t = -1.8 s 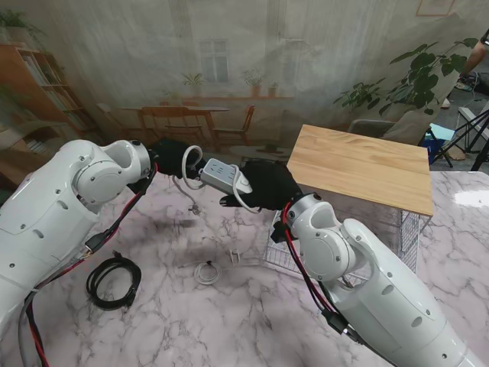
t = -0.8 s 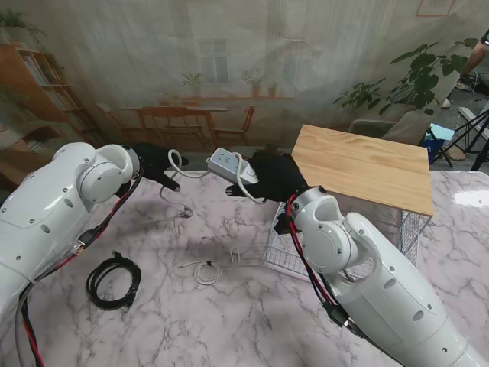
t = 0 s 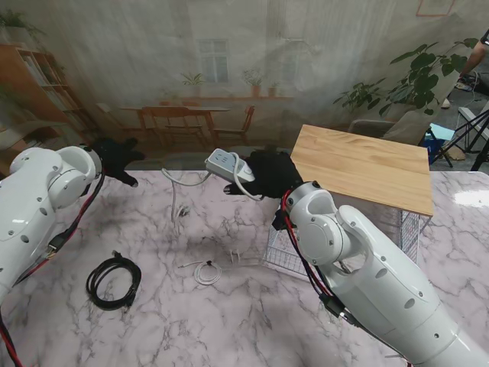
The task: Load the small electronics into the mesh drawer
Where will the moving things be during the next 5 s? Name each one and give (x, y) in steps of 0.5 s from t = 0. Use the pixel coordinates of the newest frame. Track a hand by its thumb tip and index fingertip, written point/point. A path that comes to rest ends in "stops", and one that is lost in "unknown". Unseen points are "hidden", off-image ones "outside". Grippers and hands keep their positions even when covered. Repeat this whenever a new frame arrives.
white power strip with cord: (226, 169) (227, 168) (229, 167) (230, 165) (231, 162) (232, 160) (233, 157) (230, 156) (226, 165) (217, 179) (205, 191)
left robot hand: (137, 185)/(144, 157) (156, 191)/(169, 164) (176, 198)/(195, 171) (191, 203)/(210, 181) (204, 209)/(213, 195) (217, 212)/(222, 202) (234, 212)/(239, 201) (237, 198)/(245, 186) (233, 175)/(241, 166) (221, 164)/(230, 156) (217, 161)/(226, 153)
right robot hand: (224, 190)/(238, 170) (225, 188)/(239, 169) (226, 187)/(239, 168) (227, 184)/(240, 166) (227, 181)/(241, 163) (228, 178)/(241, 160) (227, 175)/(241, 157) (224, 175)/(238, 156) (219, 181)/(233, 162) (213, 198)/(226, 176) (204, 213)/(217, 189)

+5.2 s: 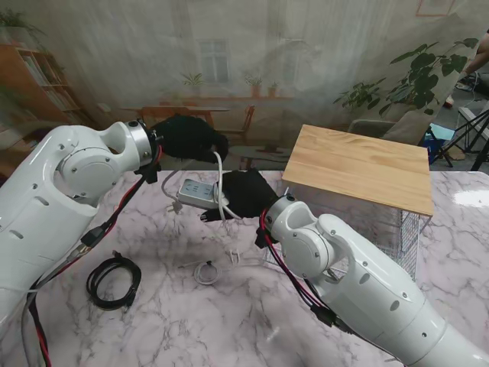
white power strip with cord: (201, 194) (199, 199) (201, 196) (205, 191) (207, 187) (211, 177) (215, 168) (217, 164) (218, 164) (220, 162) (227, 156)
left robot hand: (218, 161)/(226, 153) (220, 175)/(229, 166) (219, 184)/(229, 174) (216, 190)/(236, 171) (212, 199)/(240, 168) (206, 212)/(223, 183) (211, 218)/(219, 199) (221, 217)/(226, 209) (220, 217)/(225, 208) (225, 222)/(229, 213) (247, 234)/(253, 226)
right robot hand: (200, 217)/(214, 193) (197, 223)/(212, 197) (198, 220)/(213, 194) (200, 214)/(216, 190) (202, 208)/(219, 185) (205, 198)/(222, 175) (208, 190)/(226, 167) (210, 186)/(228, 164) (211, 186)/(229, 164) (212, 184)/(230, 163) (218, 176)/(236, 156)

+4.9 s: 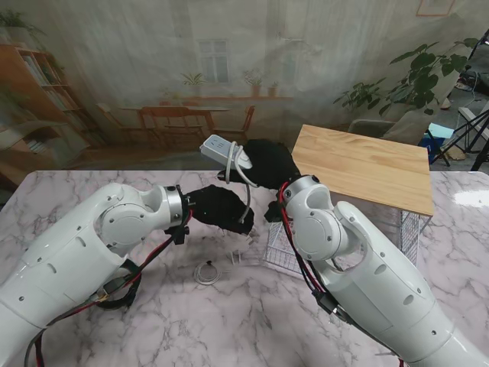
white power strip with cord: (227, 156) (229, 157) (225, 168) (219, 178) (213, 190) (209, 200) (208, 207) (206, 207) (206, 207) (207, 205) (236, 187)
left robot hand: (247, 232)/(252, 225) (249, 242)/(255, 232) (220, 224)/(226, 214) (221, 187)/(228, 178) (225, 173)/(232, 164) (228, 178)/(235, 166) (228, 186)/(247, 164) (221, 185)/(245, 162) (215, 177)/(236, 158) (210, 163)/(227, 148) (181, 169)/(192, 158)
right robot hand: (218, 176)/(236, 156) (222, 175)/(238, 157) (219, 186)/(234, 167) (214, 196)/(229, 176) (209, 208)/(224, 186) (206, 219)/(221, 196) (204, 227)/(219, 203) (202, 227)/(217, 203) (201, 227)/(216, 203) (202, 225)/(217, 202) (230, 207)/(247, 185)

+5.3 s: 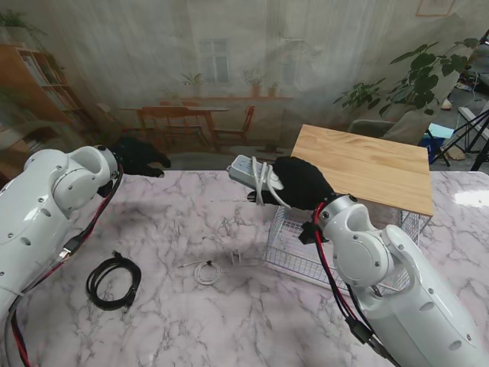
white power strip with cord: (255, 176) (284, 200) (314, 226) (310, 225) (307, 219) (310, 224) (319, 233) (331, 246) (331, 251) (330, 254) (324, 254)
left robot hand: (163, 175)/(170, 165) (163, 180)/(170, 171) (164, 185)/(170, 177) (163, 184)/(167, 177) (163, 186)/(169, 174) (165, 188)/(171, 176) (167, 189)/(175, 177) (167, 190)/(175, 179) (168, 191)/(175, 180) (168, 192)/(176, 182) (168, 196)/(176, 185)
right robot hand: (248, 196)/(267, 174) (277, 220)/(295, 198) (309, 245)/(325, 222) (306, 242)/(319, 221) (307, 235)/(316, 214) (310, 238)/(316, 212) (313, 244)/(317, 206) (321, 240)/(320, 205) (321, 241)/(324, 209) (319, 241)/(327, 215) (312, 240)/(326, 219)

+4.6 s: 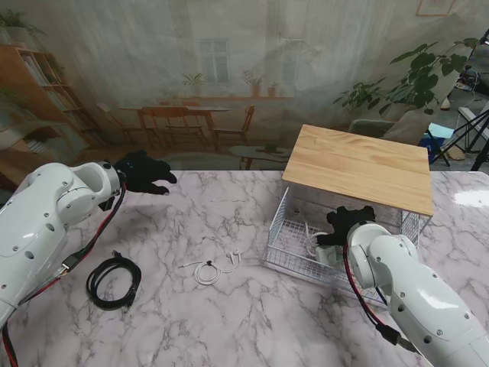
white power strip with cord: (326, 253) (323, 255) (318, 260) (315, 259) (313, 259) stops
coiled black cable: (114, 282) (114, 282) (114, 282) (114, 282) (114, 282) (114, 282) (114, 282) (116, 281) (120, 278) (124, 275) (128, 270)
left robot hand: (168, 193)/(176, 182) (168, 196)/(176, 186) (170, 200)/(177, 190) (163, 213)/(172, 196) (155, 225)/(168, 202) (140, 241)/(156, 215) (128, 257)/(145, 232) (129, 262)/(145, 242) (137, 261)/(150, 247) (145, 260)/(154, 252) (143, 250)/(152, 242)
right robot hand: (314, 239)/(328, 217) (312, 240)/(325, 219) (308, 219)/(319, 209) (300, 225)/(311, 214) (293, 231)/(302, 219) (289, 238)/(297, 223) (288, 240)/(295, 225) (287, 240)/(294, 225) stops

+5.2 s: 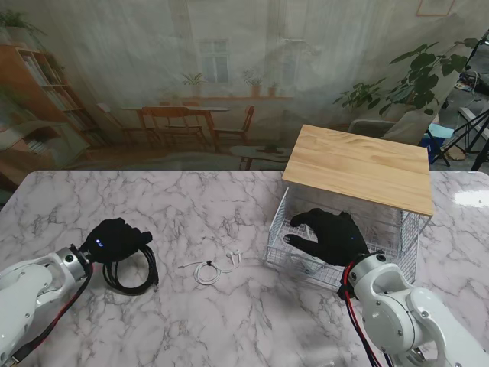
coiled black cable: (130, 268) (135, 257) (142, 228) (188, 196) (211, 196) (234, 195) (262, 201) (300, 220) (318, 229) (320, 233) (311, 239)
left robot hand: (142, 246)/(151, 238) (144, 237)/(153, 229) (152, 209)/(160, 201) (201, 174)/(209, 165) (216, 177)/(230, 163) (232, 181)/(251, 161) (231, 186)/(250, 162) (202, 193)/(211, 169) (193, 202)/(197, 180) (198, 213)/(202, 193) (202, 219)/(207, 200)
right robot hand: (284, 239)/(291, 223) (284, 238)/(290, 222) (281, 232)/(288, 213) (260, 215)/(268, 190) (255, 208)/(261, 186) (250, 201)/(254, 181) (260, 201)/(263, 184) (298, 215)/(301, 199) (315, 222)/(319, 207) (318, 224)/(321, 210) (312, 227)/(316, 212)

